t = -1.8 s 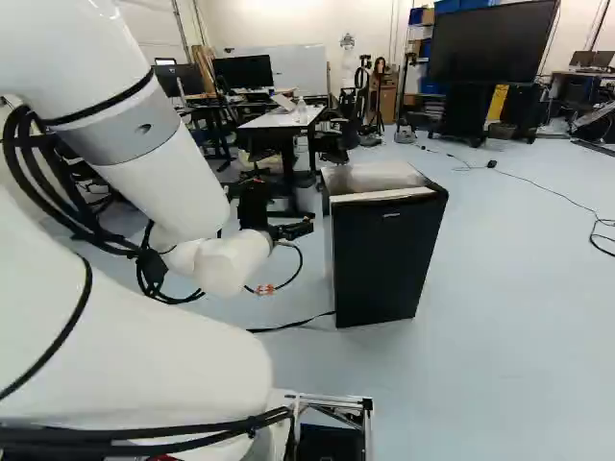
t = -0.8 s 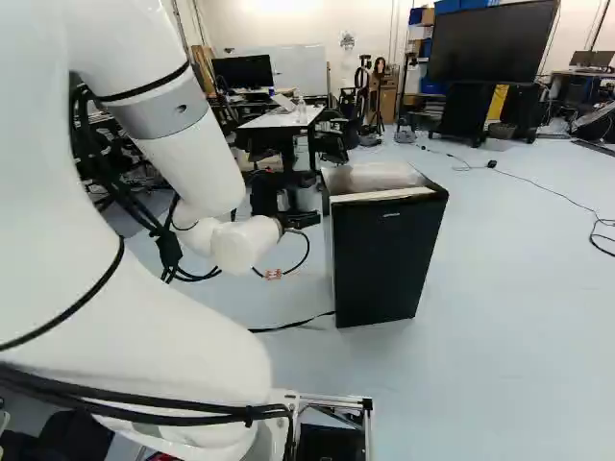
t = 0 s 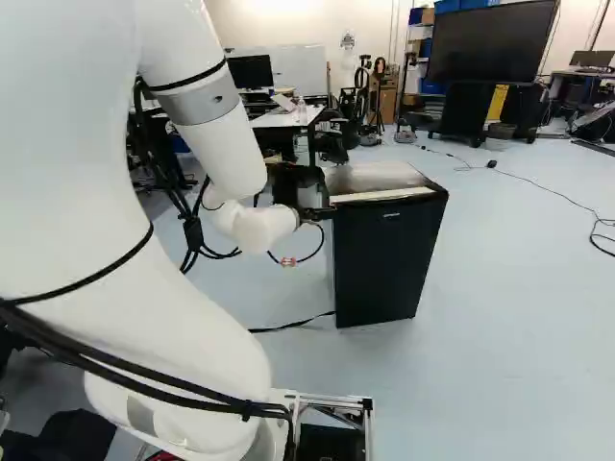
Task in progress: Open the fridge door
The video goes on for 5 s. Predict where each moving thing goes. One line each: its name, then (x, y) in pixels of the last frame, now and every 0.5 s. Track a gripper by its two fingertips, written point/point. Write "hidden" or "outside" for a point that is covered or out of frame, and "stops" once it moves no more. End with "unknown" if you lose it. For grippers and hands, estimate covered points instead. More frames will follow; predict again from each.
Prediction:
black gripper with orange fingertips: (295, 191)/(334, 208) (297, 191)/(337, 209) (299, 192)/(338, 210) (297, 195)/(334, 211) (305, 195)/(336, 212) (314, 201)/(344, 219) (322, 209)/(350, 229) (324, 209)/(350, 228) (326, 207)/(351, 227) (330, 208)/(354, 230) (337, 216)/(362, 241)

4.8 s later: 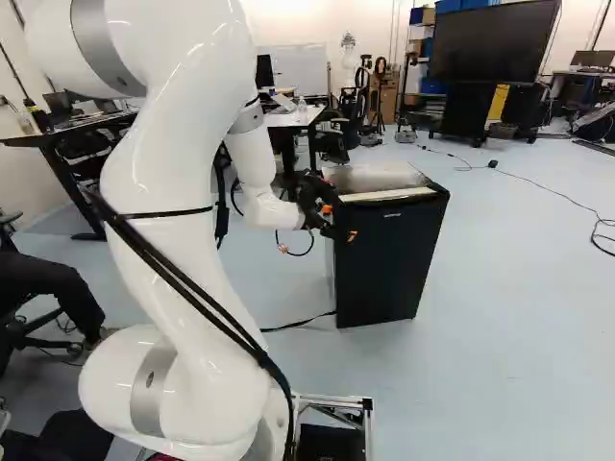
black mini fridge door: (385, 259) (390, 268) (396, 275) (401, 279) (405, 281) (405, 281) (411, 286) (422, 290) (432, 292) (444, 294) (457, 295)
black gripper with orange fingertips: (332, 209)/(357, 232) (346, 226)/(367, 256) (366, 246)/(371, 285) (372, 254)/(376, 296) (380, 259)/(383, 304) (389, 255)/(393, 300) (412, 255)/(413, 301) (436, 257)/(434, 304) (454, 252)/(448, 297) (468, 245)/(461, 288) (488, 243)/(477, 285)

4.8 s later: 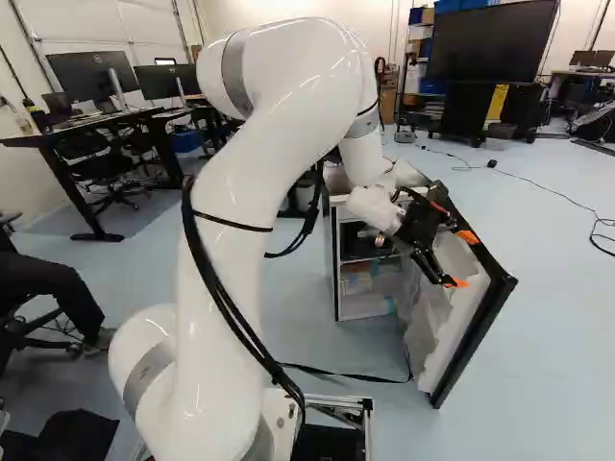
black mini fridge door: (452, 295) (465, 295) stops
black gripper with orange fingertips: (479, 242)/(469, 284) (502, 244)/(490, 287) (496, 245)/(487, 289) (477, 239)/(476, 283) (454, 231)/(462, 275) (433, 229)/(449, 269) (416, 226)/(438, 264) (408, 223)/(432, 259) (384, 216)/(413, 246) (360, 210)/(393, 234) (332, 205)/(370, 225)

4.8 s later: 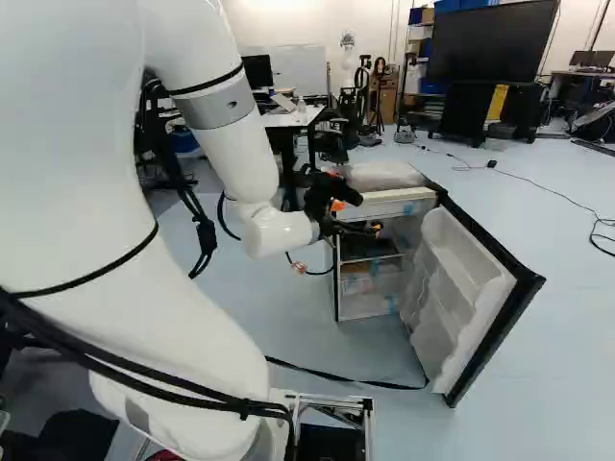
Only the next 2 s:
black gripper with orange fingertips: (345, 206)/(381, 227) (314, 204)/(353, 223) (283, 203)/(325, 220) (273, 204)/(316, 220) (266, 205)/(309, 220)

